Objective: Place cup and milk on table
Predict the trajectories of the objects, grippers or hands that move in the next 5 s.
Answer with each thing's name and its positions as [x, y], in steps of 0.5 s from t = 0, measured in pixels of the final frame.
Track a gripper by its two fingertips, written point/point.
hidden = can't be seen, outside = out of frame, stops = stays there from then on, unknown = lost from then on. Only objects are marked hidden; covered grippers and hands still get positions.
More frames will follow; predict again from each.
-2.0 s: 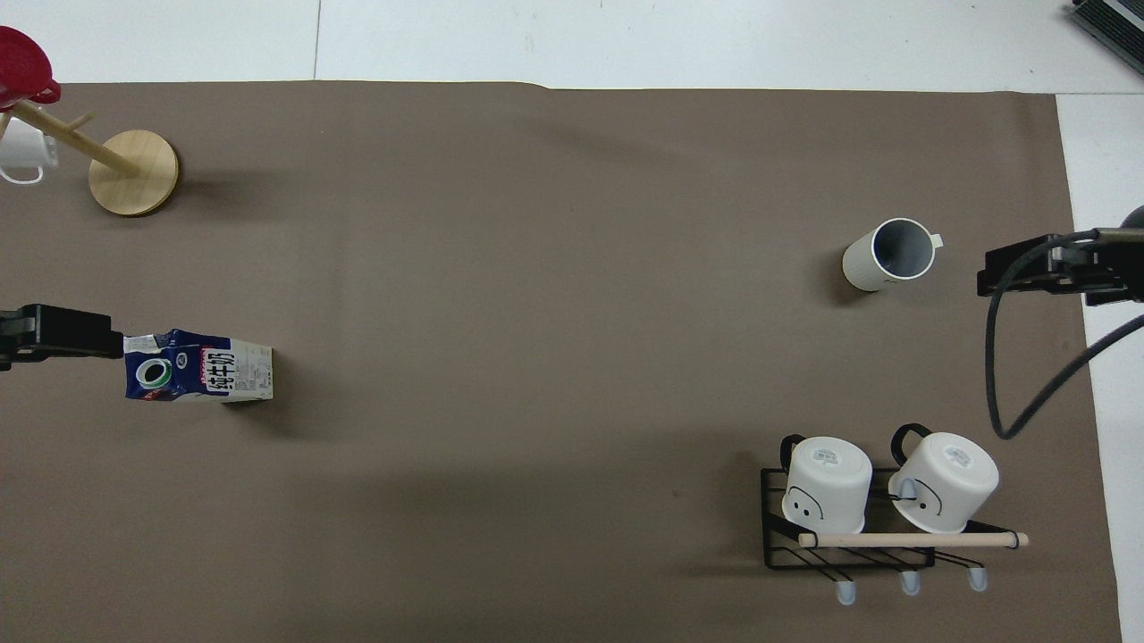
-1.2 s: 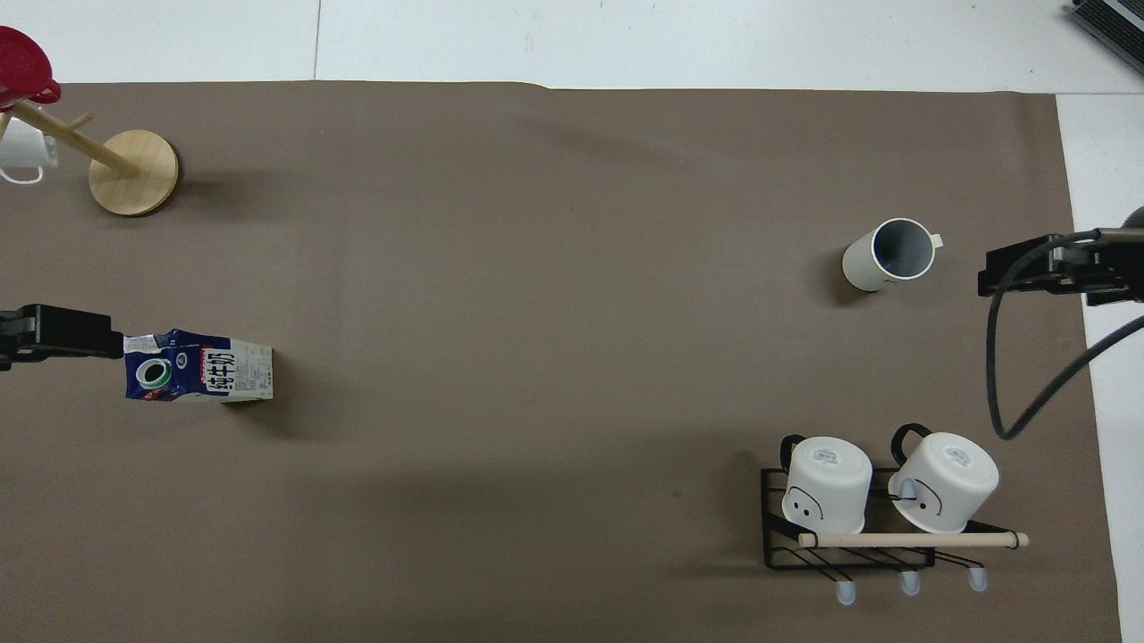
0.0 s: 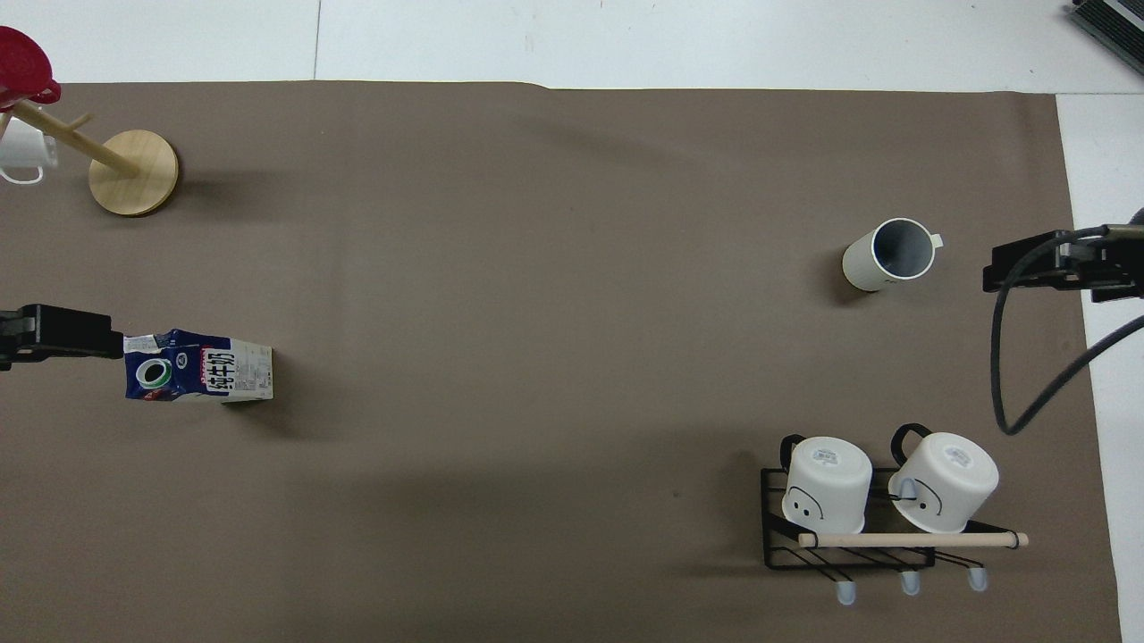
robot's left gripper: [112, 345]/[7, 358] [112, 345]/[7, 358] [112, 345]/[7, 358] [112, 345]/[7, 358] [113, 346]/[8, 359] [142, 376]/[44, 388] [160, 397]/[73, 405] [156, 399]/[69, 406] [157, 397]/[70, 404] [165, 388]/[80, 395] [184, 372]/[104, 379]
robot's right gripper: [1103, 290]/[998, 280] [1106, 288]/[1002, 277] [1118, 272]/[1013, 260] [1118, 256]/[1016, 242] [1078, 267]/[989, 251] [1013, 267]/[936, 255] [955, 254]/[884, 247] [907, 249]/[840, 246] [887, 249]/[823, 248] [882, 256]/[840, 256] [873, 258]/[870, 258]

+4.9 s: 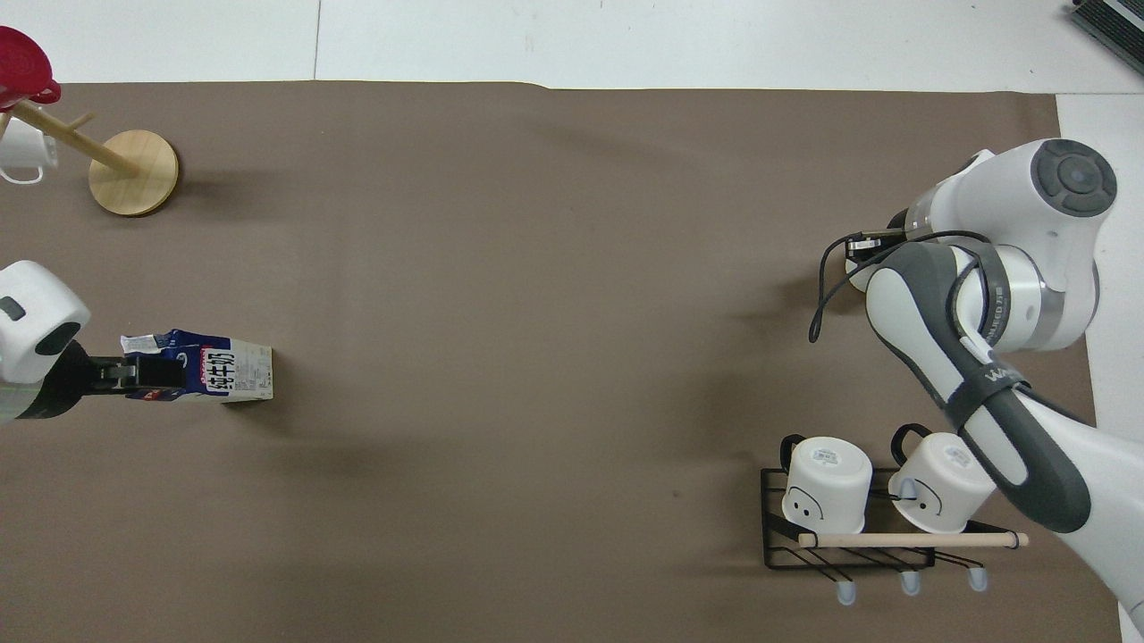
white cup with grey interior: [890, 254] [877, 246] [838, 245] hidden hidden hidden hidden hidden hidden [570, 366] [570, 366]
blue and white milk carton: [198, 366] [198, 366] [198, 366] [198, 365] [191, 362] [196, 350] [213, 345] [246, 345] [277, 348] [339, 362] [437, 398]
robot's left gripper: [179, 377]/[98, 384] [193, 360]/[114, 367] [193, 357]/[128, 363] [186, 359]/[143, 362] [179, 355]/[138, 358] [176, 340]/[135, 345] [193, 334]/[151, 340] [235, 336]/[193, 343] [264, 339]/[223, 346] [332, 353]/[292, 361] [438, 394]/[400, 400]
robot's right gripper: [870, 260]/[866, 260] [866, 240]/[864, 240] [771, 247]/[767, 247] [657, 288]/[654, 287] [579, 322]/[576, 321] [534, 342]/[531, 341] [537, 355]/[534, 354] [548, 362]/[533, 361] [586, 344]/[515, 333] [752, 287]/[667, 266] [960, 261]/[865, 250]

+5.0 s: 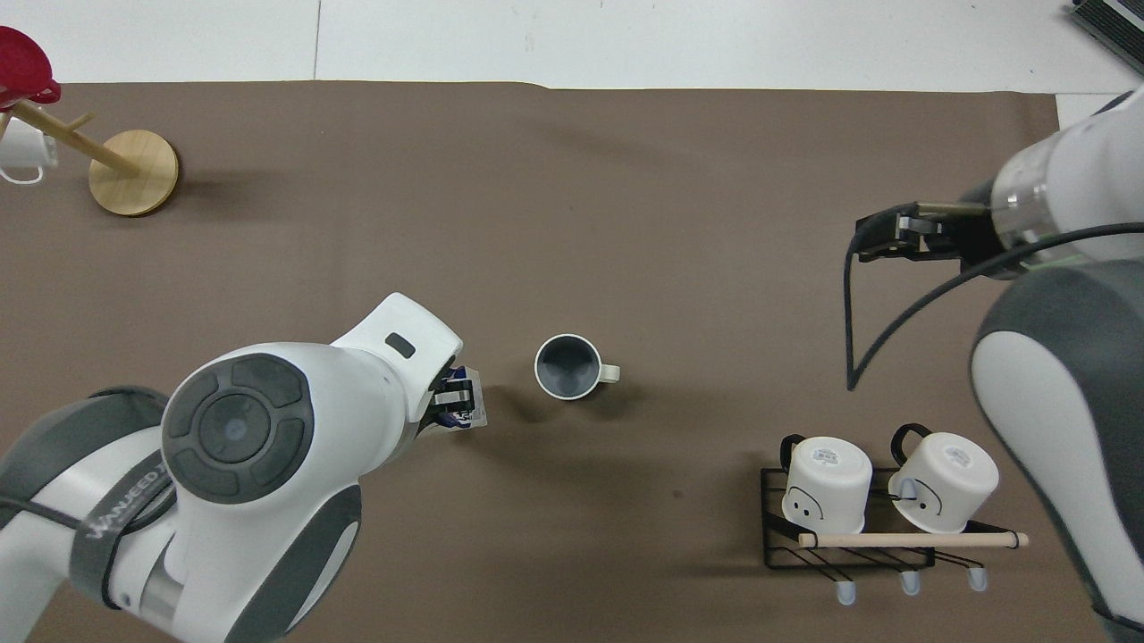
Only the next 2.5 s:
robot's left gripper: [441, 394]/[403, 399] [453, 382]/[418, 388] [465, 377]/[408, 386] [394, 358]/[304, 368] [228, 334]/[131, 338] [207, 333]/[108, 336]
robot's right gripper: [970, 262]/[874, 252] [1038, 268]/[938, 261] [1062, 272]/[960, 263] [1063, 274]/[960, 265] [1073, 284]/[972, 273] [1079, 285]/[978, 273]

